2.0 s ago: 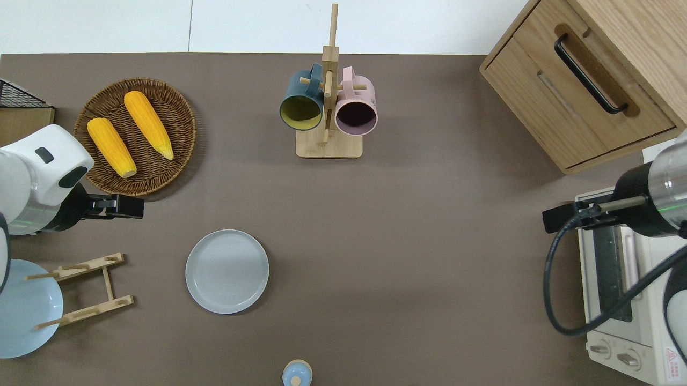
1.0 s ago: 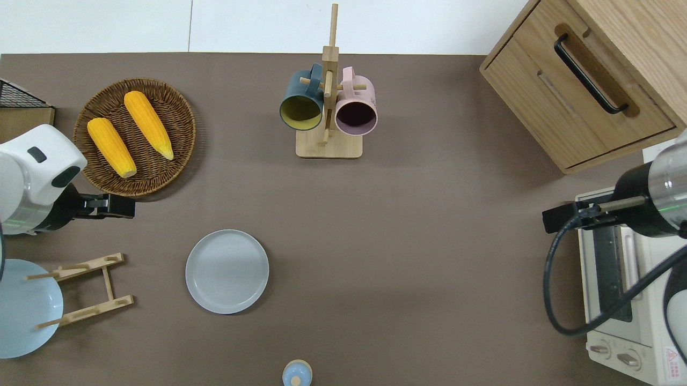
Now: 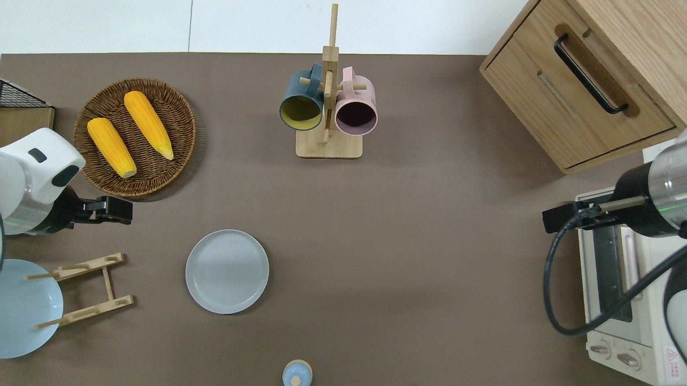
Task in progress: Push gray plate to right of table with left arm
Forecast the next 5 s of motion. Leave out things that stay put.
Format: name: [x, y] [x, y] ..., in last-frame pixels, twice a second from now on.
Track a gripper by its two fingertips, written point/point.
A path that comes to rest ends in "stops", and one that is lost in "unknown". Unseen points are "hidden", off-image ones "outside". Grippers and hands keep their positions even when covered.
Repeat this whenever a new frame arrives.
robot's left gripper: [128, 219]/[75, 224] [135, 222]/[83, 228] [150, 228]/[103, 234] [168, 240]/[125, 246] [180, 254]/[139, 261] [185, 259]/[146, 266] [196, 266]/[157, 272] [198, 269]/[160, 275] [202, 270]/[165, 276] [192, 272]/[182, 274] [189, 273]/[187, 273]

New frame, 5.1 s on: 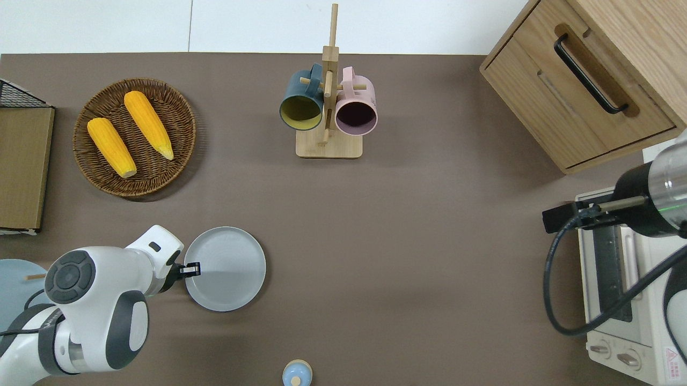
gray plate: [224, 268] [229, 267] [259, 265] [295, 266] [328, 265] [351, 262] [389, 254] [413, 251] [436, 251] [454, 252] [460, 252]
robot's left gripper: [189, 273]/[188, 273] [204, 273]/[202, 273] [225, 273]/[223, 274] [260, 276]/[258, 276] [297, 278]/[296, 279] [328, 277]/[326, 277] [362, 271]/[361, 271] [394, 269]/[393, 270] [409, 271]/[408, 272] [422, 272]/[421, 273] [433, 272]/[431, 273]

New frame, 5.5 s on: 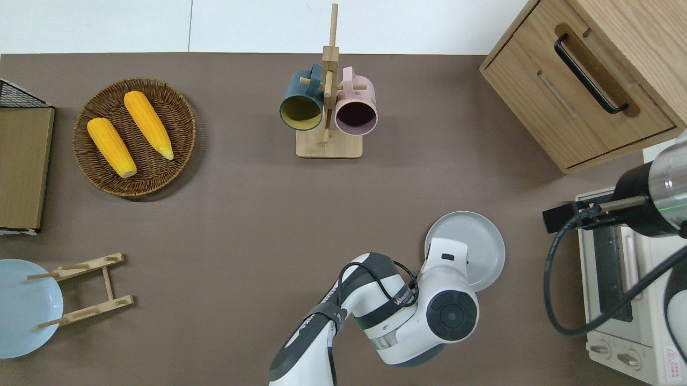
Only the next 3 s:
robot's left gripper: [439, 264]/[428, 272] [441, 232]/[410, 256] [390, 202]/[355, 227] [309, 189]/[262, 208] [197, 186]/[141, 199] [120, 212]/[59, 218] [131, 224]/[78, 227]

